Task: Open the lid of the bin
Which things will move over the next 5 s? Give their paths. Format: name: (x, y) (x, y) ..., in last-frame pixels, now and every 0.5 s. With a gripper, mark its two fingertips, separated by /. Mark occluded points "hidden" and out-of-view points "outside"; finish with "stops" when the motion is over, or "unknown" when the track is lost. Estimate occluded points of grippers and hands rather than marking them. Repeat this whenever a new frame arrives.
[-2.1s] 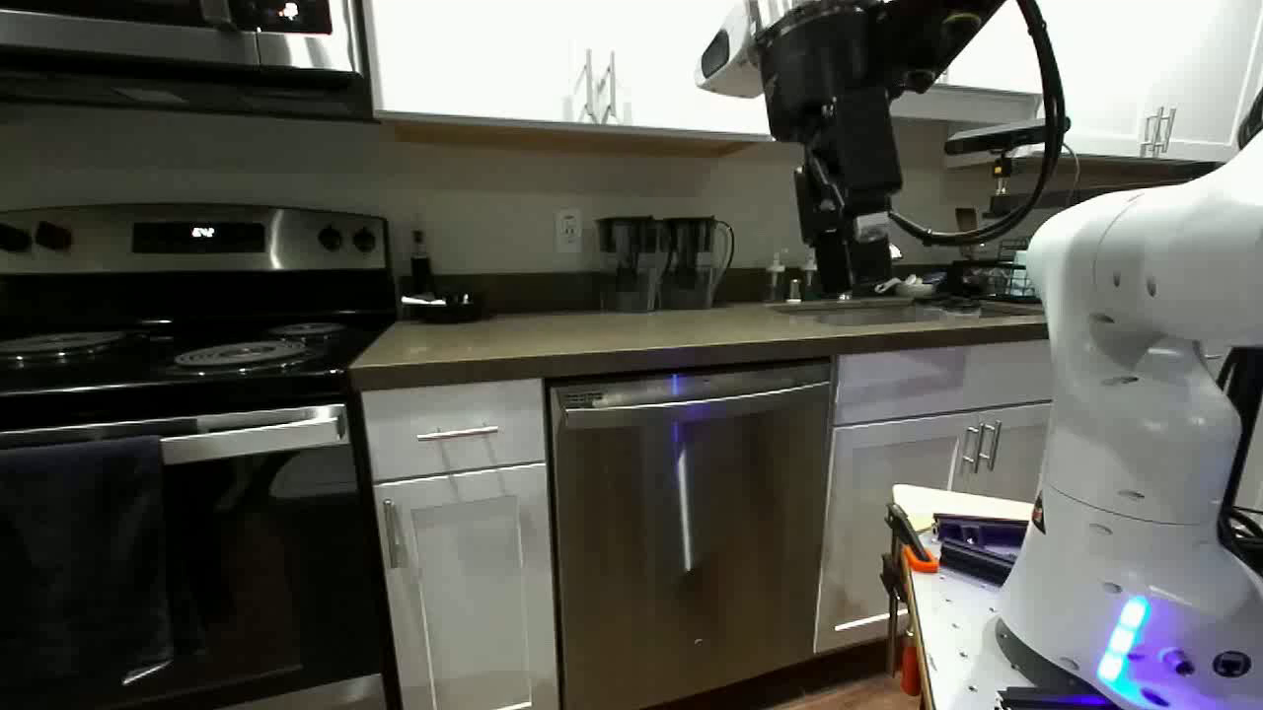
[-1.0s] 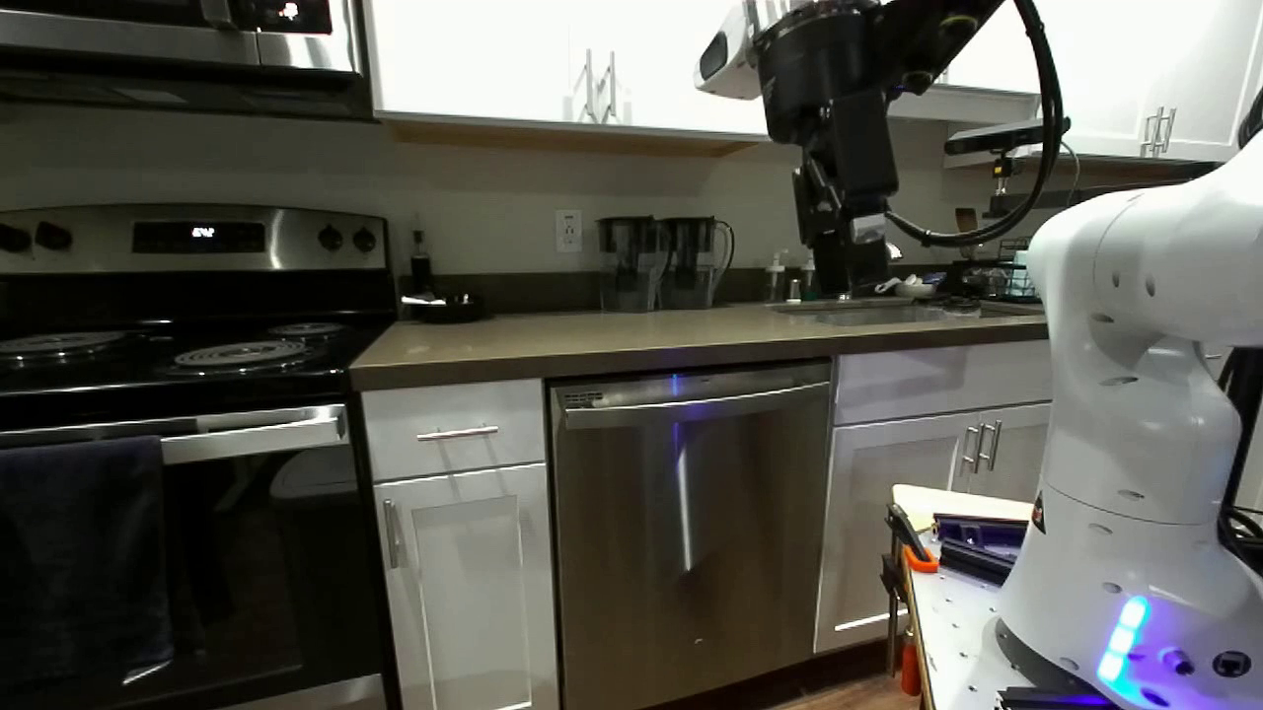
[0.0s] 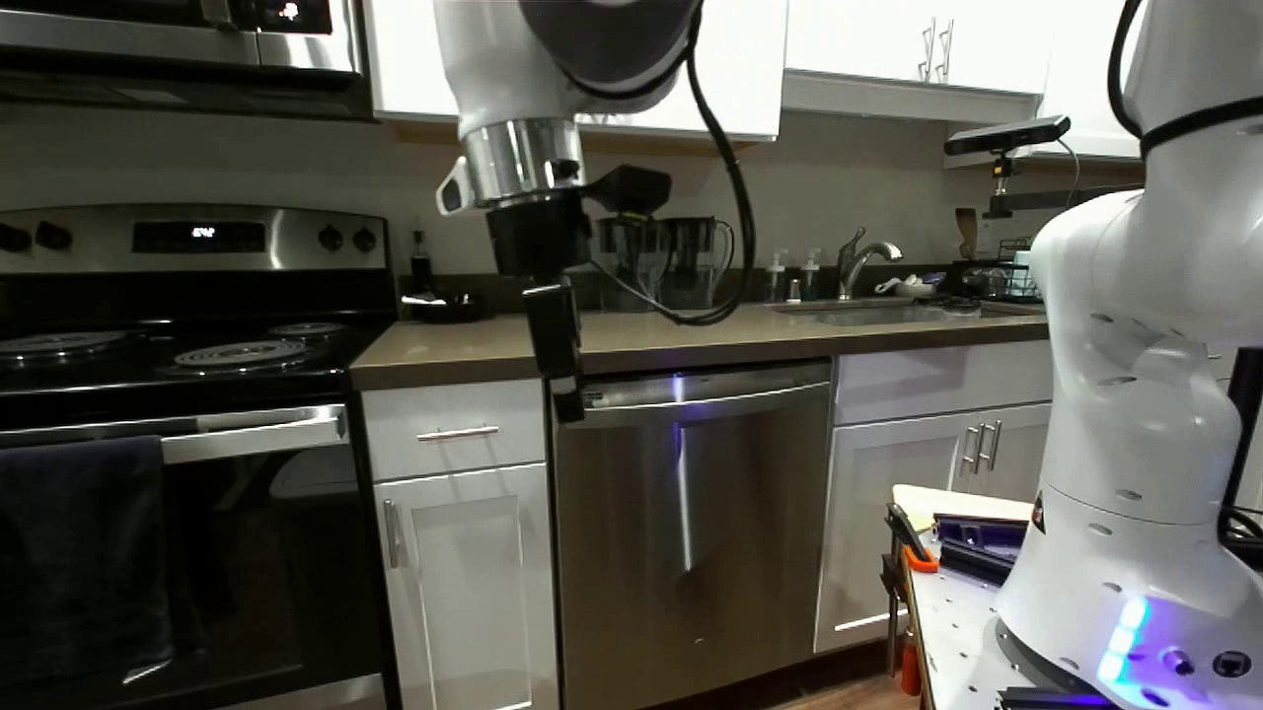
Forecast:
gripper: (578, 390)/(575, 419) (440, 483)/(418, 529) (366, 562)/(333, 621) (347, 587)/(317, 649) (360, 668)/outside outside outside outside outside outside outside

